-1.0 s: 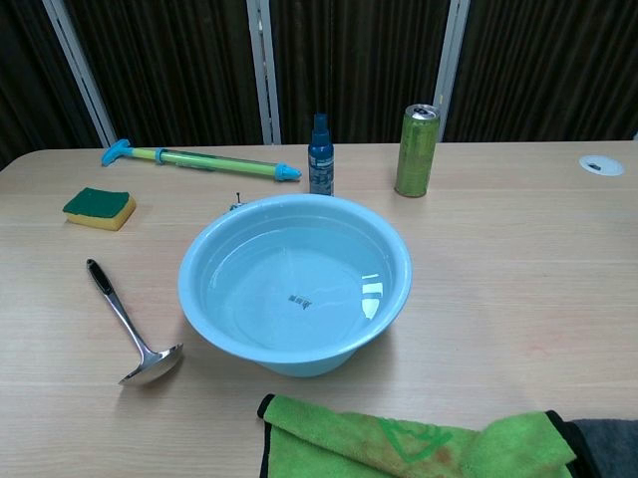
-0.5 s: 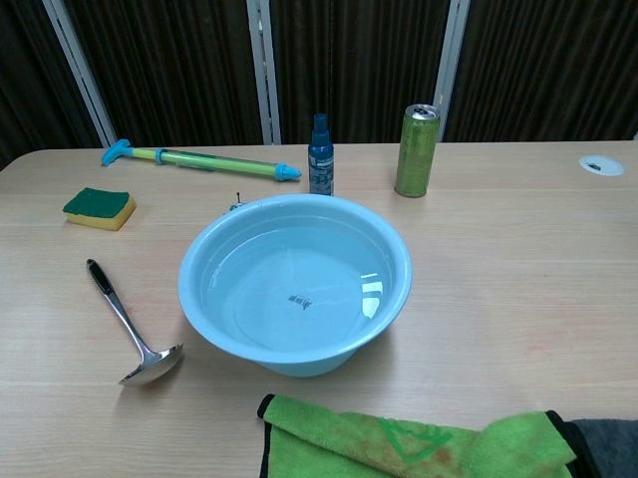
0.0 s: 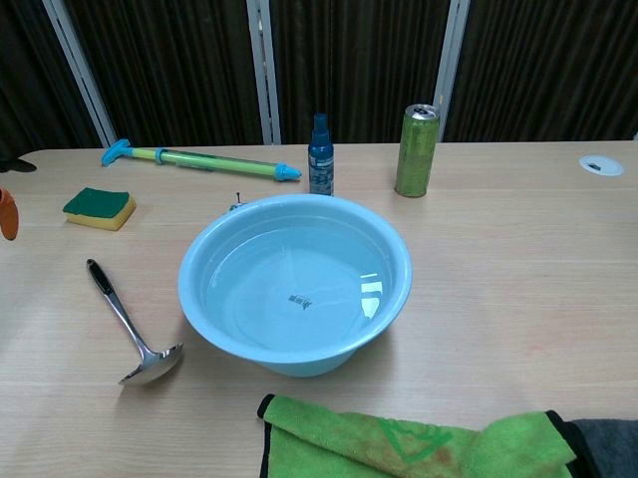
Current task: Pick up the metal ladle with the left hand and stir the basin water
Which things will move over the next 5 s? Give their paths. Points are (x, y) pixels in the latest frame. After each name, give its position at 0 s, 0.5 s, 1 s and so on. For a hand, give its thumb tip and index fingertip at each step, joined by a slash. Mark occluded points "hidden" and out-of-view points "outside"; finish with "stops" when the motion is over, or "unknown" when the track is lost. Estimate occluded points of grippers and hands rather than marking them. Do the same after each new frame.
metal ladle with black handle: (135, 334) (135, 334) (135, 334) (134, 334) (134, 336) (138, 321) (134, 334) (129, 346) (133, 361) (161, 374) (187, 308)
left robot hand: (0, 272)/(11, 239) (66, 300)/(75, 275) (101, 314)/(111, 290) (113, 321)/(124, 299) (113, 322)/(121, 305) (115, 319)/(118, 309) (101, 325)/(104, 316) (85, 329)/(89, 318) (82, 339)/(87, 326) (106, 346)/(110, 333) (136, 282)/(139, 270)

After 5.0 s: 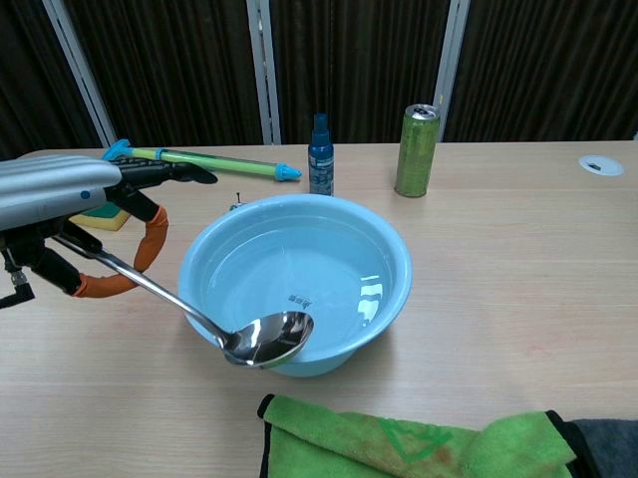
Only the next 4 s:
metal ladle with black handle: (187, 308) (179, 275) (206, 272) (224, 269) (233, 266) (221, 263) (203, 237) (197, 213) (196, 209)
light blue plastic basin: (295, 283) (295, 283) (295, 283) (295, 283) (293, 283) (278, 292) stops
left robot hand: (136, 282)/(139, 270) (133, 254)/(134, 244) (170, 260)/(170, 251) (191, 262)/(191, 253) (205, 263)/(203, 255) (201, 264)/(198, 256) (182, 238)/(179, 230) (178, 213)/(175, 205) (174, 208)/(171, 200)

